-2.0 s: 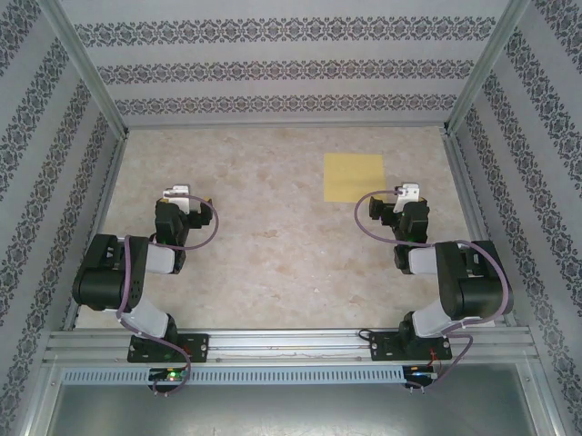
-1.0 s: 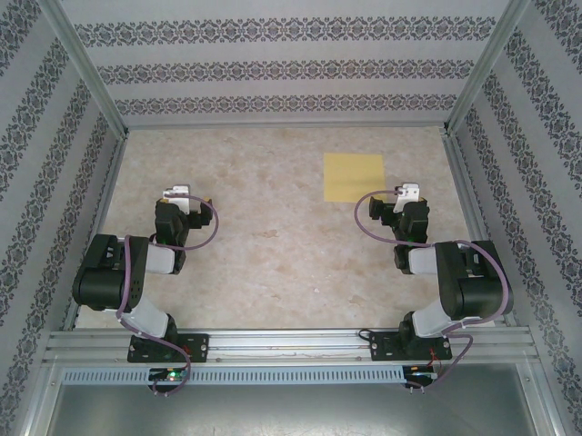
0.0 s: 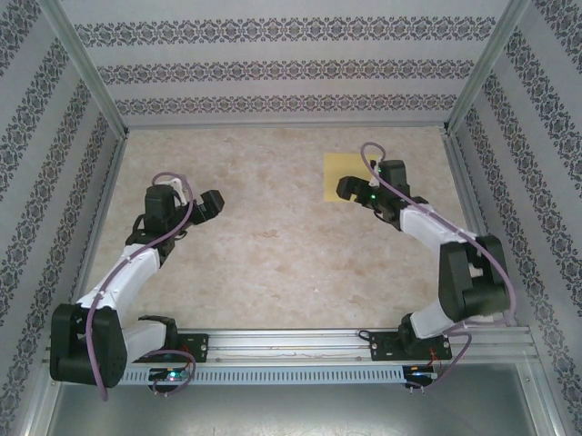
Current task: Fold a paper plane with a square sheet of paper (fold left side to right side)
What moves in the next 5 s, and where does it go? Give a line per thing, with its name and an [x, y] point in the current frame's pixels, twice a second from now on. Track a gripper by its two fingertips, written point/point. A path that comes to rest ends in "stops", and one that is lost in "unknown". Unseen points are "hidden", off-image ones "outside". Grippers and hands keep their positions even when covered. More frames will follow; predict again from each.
yellow square paper sheet: [355, 177] [355, 177] [354, 179] [345, 194] [326, 221] [316, 235] [315, 239] [315, 239] [315, 239] [310, 237] [308, 235]
robot's left gripper: [194, 207]/[219, 197] [212, 216]/[236, 206] [211, 216]/[235, 206] [209, 217]/[233, 206] [207, 217]/[232, 206] [207, 216]/[231, 206] [247, 229]/[258, 225] [283, 242]/[289, 241] [287, 248]/[291, 246] stops
robot's right gripper: [343, 186]/[368, 195] [327, 168]/[350, 177] [325, 178]/[349, 187] [317, 192]/[342, 202] [294, 224]/[320, 233] [282, 239]/[308, 249] [303, 219]/[333, 223] [313, 223]/[343, 223] [313, 224]/[342, 225] [305, 231]/[332, 231] [308, 236]/[322, 235]

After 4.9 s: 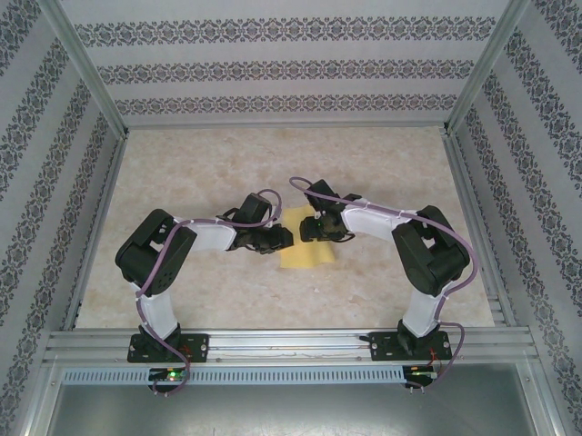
yellow square paper sheet: [307, 236] [313, 228] [320, 201] [308, 195] [302, 197] [301, 203] [301, 238] [292, 244] [290, 246] [292, 245] [295, 244]
robot's left gripper: [288, 246]/[293, 244] [264, 224]/[277, 220] [252, 199]/[260, 198] [277, 195]/[279, 199] [286, 197]/[287, 198] [285, 203]/[285, 203] [276, 236]/[276, 236] [266, 245]/[266, 245] [264, 244]/[270, 243] [279, 237]/[291, 233] [291, 244]/[299, 242]
robot's right gripper: [307, 236]/[325, 235] [310, 226]/[319, 226] [315, 200]/[319, 199] [307, 194]/[308, 193] [303, 195]/[304, 194] [309, 199]/[317, 198] [318, 216]/[331, 218] [318, 241]/[322, 242] [317, 251]/[318, 251] stops

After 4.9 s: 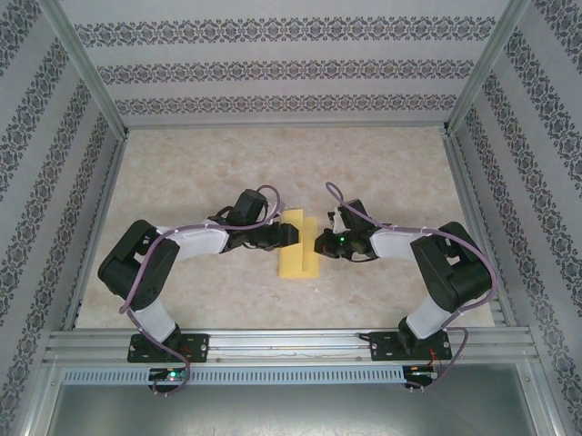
robot's right gripper: [315, 249]/[315, 250] [313, 246]/[315, 246] [308, 233]/[317, 236] [298, 238]/[304, 241] [301, 239]/[302, 240] [306, 243]/[307, 243] [308, 245]/[309, 246] [309, 242]/[316, 244] [331, 235]/[341, 238] [333, 237]/[343, 241] [331, 240]/[341, 243]

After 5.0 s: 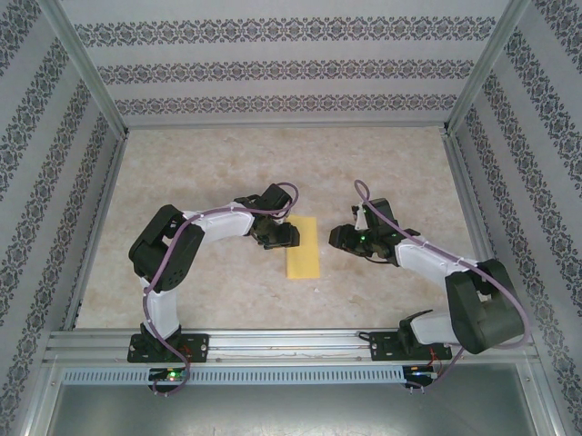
robot's left gripper: [282, 248]/[295, 247] [282, 248]/[295, 247] [282, 248]/[295, 247] [282, 246]/[296, 245] [286, 237]/[298, 237] [297, 246]/[299, 246] [291, 248]/[291, 248] [282, 243]/[282, 243] [299, 246]/[299, 246] [298, 251]/[298, 251] [298, 251]/[298, 251]
robot's right gripper: [331, 239]/[341, 243] [320, 246]/[326, 248] [307, 249]/[308, 249] [308, 251]/[309, 251] [309, 251]/[309, 251] [309, 251]/[309, 251] [310, 252]/[310, 252] [310, 251]/[310, 251] [311, 251]/[311, 251] [311, 251]/[311, 251] [307, 242]/[307, 242]

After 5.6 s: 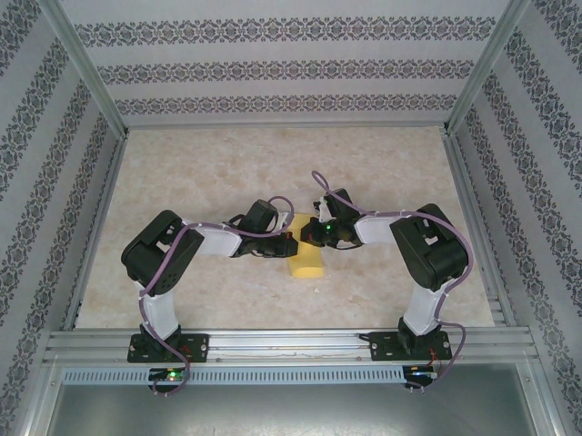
robot's left gripper: [298, 251]/[298, 251] [290, 269]/[291, 269] [290, 266]/[290, 266] [300, 260]/[300, 260] [291, 276]/[291, 276] [290, 279]/[290, 279] [294, 251]/[294, 251] [295, 254]/[295, 254] [295, 254]/[295, 254] [296, 254]/[296, 254] [297, 246]/[297, 246]
robot's right gripper: [301, 239]/[301, 239] [302, 239]/[302, 239] [301, 239]/[302, 239] [301, 239]/[301, 239] [301, 239]/[301, 239] [301, 239]/[301, 239] [301, 239]/[301, 239] [301, 240]/[301, 240] [303, 244]/[304, 244] [301, 263]/[301, 263] [301, 264]/[301, 264]

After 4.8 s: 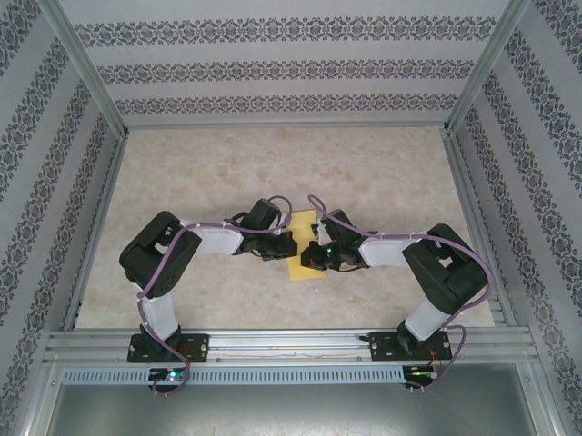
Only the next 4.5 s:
robot's left gripper: [296, 253]/[296, 253] [297, 246]/[297, 246] [292, 238]/[292, 238] [290, 222]/[290, 221] [291, 213]/[291, 213] [282, 204]/[282, 204] [291, 231]/[291, 231] [290, 238]/[290, 238] stops
robot's right gripper: [301, 264]/[301, 264] [301, 264]/[301, 264] [301, 264]/[301, 264] [300, 262]/[300, 262] [300, 259]/[300, 259] [300, 258]/[300, 258] [300, 258]/[300, 259] [300, 259]/[300, 259] [304, 249]/[309, 251] [316, 263]/[324, 266]

